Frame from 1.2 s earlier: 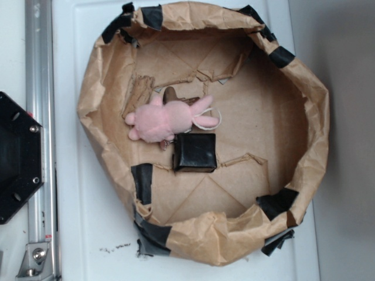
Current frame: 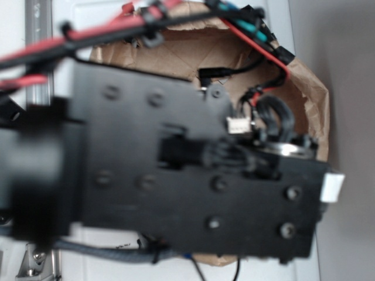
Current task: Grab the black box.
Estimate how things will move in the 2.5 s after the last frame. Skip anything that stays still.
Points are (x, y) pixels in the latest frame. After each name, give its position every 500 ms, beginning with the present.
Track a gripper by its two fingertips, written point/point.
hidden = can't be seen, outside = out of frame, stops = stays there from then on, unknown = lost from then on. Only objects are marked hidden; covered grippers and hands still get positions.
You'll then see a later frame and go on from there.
robot gripper: (264, 179)/(167, 170) (245, 159)/(168, 156) (227, 140)/(169, 141) (218, 142)/(172, 145) (216, 159)/(176, 159) (190, 126)/(146, 130)

